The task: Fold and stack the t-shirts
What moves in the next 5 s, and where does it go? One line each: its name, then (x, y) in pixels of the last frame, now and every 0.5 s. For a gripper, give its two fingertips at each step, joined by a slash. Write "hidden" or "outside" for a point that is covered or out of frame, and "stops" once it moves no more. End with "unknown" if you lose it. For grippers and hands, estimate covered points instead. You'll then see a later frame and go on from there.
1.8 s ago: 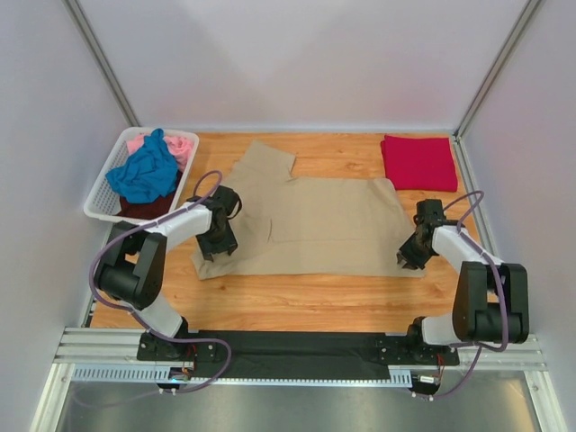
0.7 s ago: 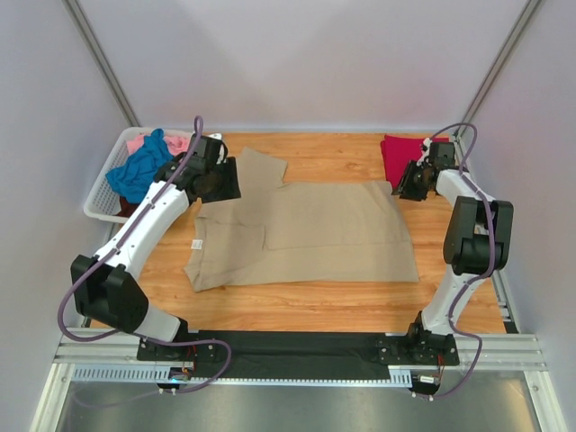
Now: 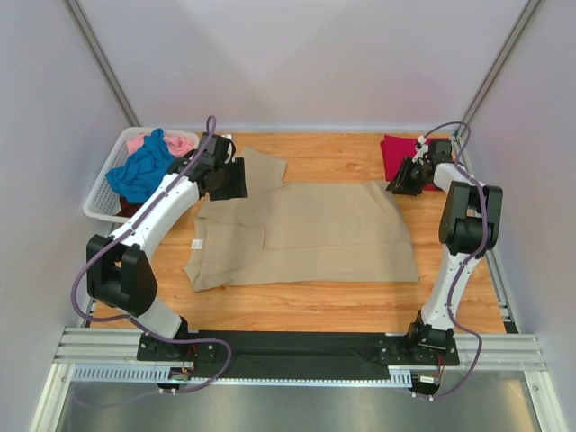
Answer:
folded red t-shirt: (419, 163) (416, 166) (412, 170) (407, 174) (406, 175) (409, 173) (419, 166) (426, 160) stops
robot's left gripper: (231, 197)/(247, 195) (224, 185)/(239, 183) (228, 152)/(242, 152) (220, 161)/(233, 160) (227, 168)/(241, 167) (229, 163)/(243, 162) (227, 155)/(242, 154) (226, 157)/(241, 155) (230, 166)/(245, 164) (230, 165)/(245, 163) (226, 158)/(241, 156)
robot's right gripper: (389, 188)/(395, 191) (390, 189)/(390, 189) (393, 176)/(393, 176) (389, 183)/(389, 183) (392, 189)/(395, 191) (407, 176)/(409, 178) (425, 162)/(428, 164) (426, 160)/(430, 164) (403, 174)/(409, 178) (400, 187)/(405, 190) (399, 190)/(399, 190)

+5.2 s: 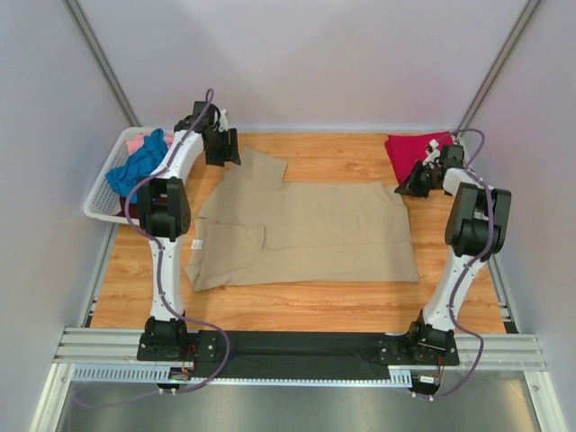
tan t-shirt: (296, 230) (296, 230) (295, 229) (295, 229) (296, 229) (299, 229) (300, 233) (301, 238) (301, 244) stops
robot's left gripper: (226, 165)/(241, 163) (225, 165)/(240, 163) (230, 163)/(242, 160) (243, 159)/(243, 159) (240, 150)/(240, 150) (227, 159)/(227, 159) (216, 178)/(216, 178) (212, 194)/(212, 194) (210, 212)/(210, 212) (212, 229)/(212, 229) (211, 236)/(211, 236)
robot's right gripper: (397, 190)/(397, 190) (393, 177)/(393, 177) (380, 177)/(380, 177) (381, 175)/(381, 175) (396, 175)/(396, 175) (405, 179)/(405, 179) (408, 187)/(408, 187) (412, 191)/(412, 191) (408, 211)/(408, 211) (405, 224)/(408, 225) (409, 225)/(414, 230)

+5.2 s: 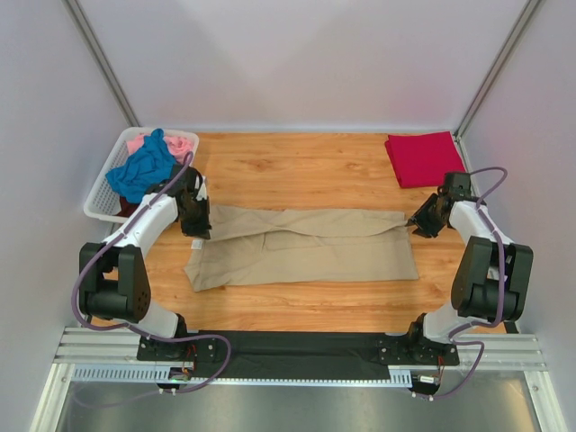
robot's left gripper: (209, 237)/(209, 237) (211, 236)/(211, 236) (212, 236)/(212, 236) (202, 222)/(202, 222) (205, 235)/(205, 235) (208, 221)/(216, 221) (226, 214)/(233, 213) (222, 214)/(227, 212) (219, 214)/(223, 213) (215, 197)/(224, 195) (214, 241)/(224, 238)
robot's right gripper: (408, 225)/(413, 231) (407, 222)/(411, 228) (405, 230)/(405, 230) (410, 222)/(410, 222) (409, 228)/(409, 228) (411, 222)/(415, 225) (395, 216)/(398, 219) (403, 213)/(405, 216) (413, 217)/(415, 221) (399, 198)/(405, 203) (356, 197)/(361, 199)

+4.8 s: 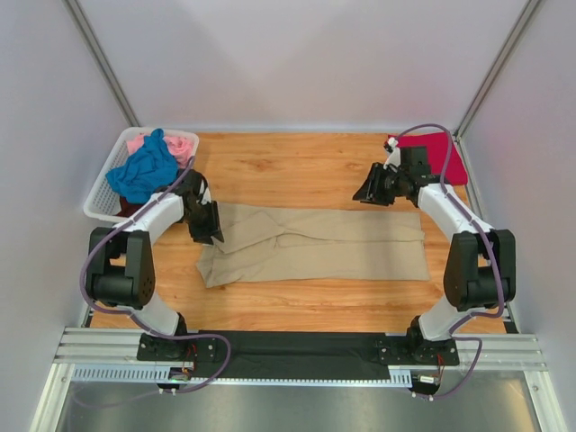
robot's left gripper: (214, 242)/(223, 239) (216, 240)/(226, 237) (211, 234)/(219, 231) (213, 234)/(220, 232) (217, 234)/(217, 234) (230, 229)/(230, 229) (239, 252)/(239, 252) (232, 234)/(243, 236) (241, 223)/(252, 226) (245, 228)/(254, 230) (252, 231)/(252, 231)

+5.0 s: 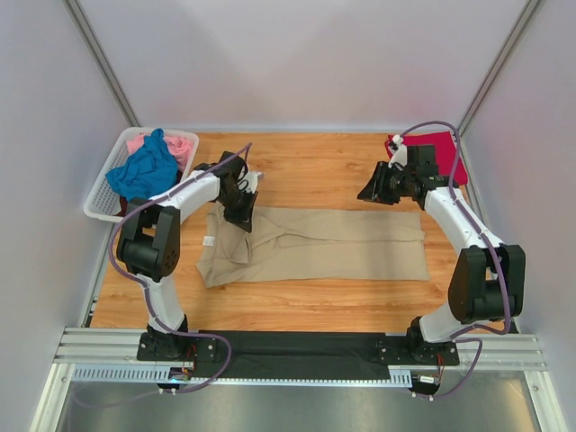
robot's left gripper: (252, 231)/(252, 231) (256, 237)/(256, 237) (252, 236)/(252, 236) (259, 258)/(259, 258) (259, 261)/(266, 264) (227, 262)/(237, 260) (229, 261)/(238, 257) (224, 260)/(235, 257) (226, 271)/(237, 266) (230, 271)/(238, 267) (235, 266)/(235, 266)
robot's right gripper: (359, 196)/(364, 197) (361, 200)/(366, 201) (361, 201)/(366, 202) (364, 204)/(369, 206) (348, 216)/(354, 218) (299, 239)/(307, 242) (286, 250)/(294, 253) (285, 240)/(293, 243) (284, 248)/(293, 250) (280, 258)/(288, 260) (282, 259)/(283, 259)

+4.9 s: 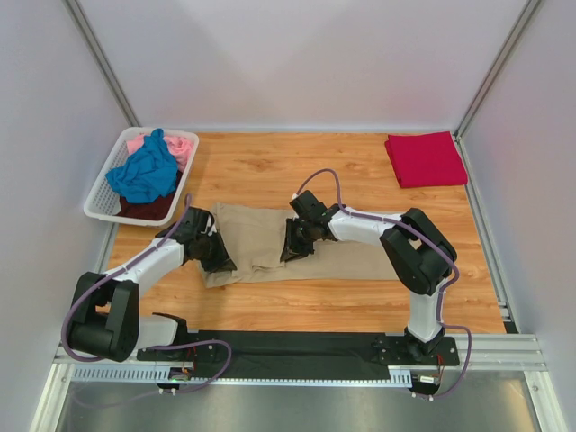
robot's left gripper: (235, 267)/(235, 267) (226, 261)/(226, 261) (227, 277)/(230, 275) (220, 224)/(231, 219) (220, 228)/(230, 223) (217, 226)/(227, 221) (222, 209)/(232, 204) (216, 213)/(226, 208) (217, 199)/(228, 194) (230, 233)/(241, 229) (225, 224)/(237, 221)
robot's right gripper: (282, 259)/(284, 259) (284, 255)/(284, 255) (288, 264)/(289, 264) (305, 246)/(311, 246) (352, 234)/(357, 236) (355, 231)/(360, 233) (361, 228)/(367, 230) (375, 222)/(379, 224) (378, 221)/(383, 224) (405, 224)/(410, 228) (408, 231)/(413, 234)

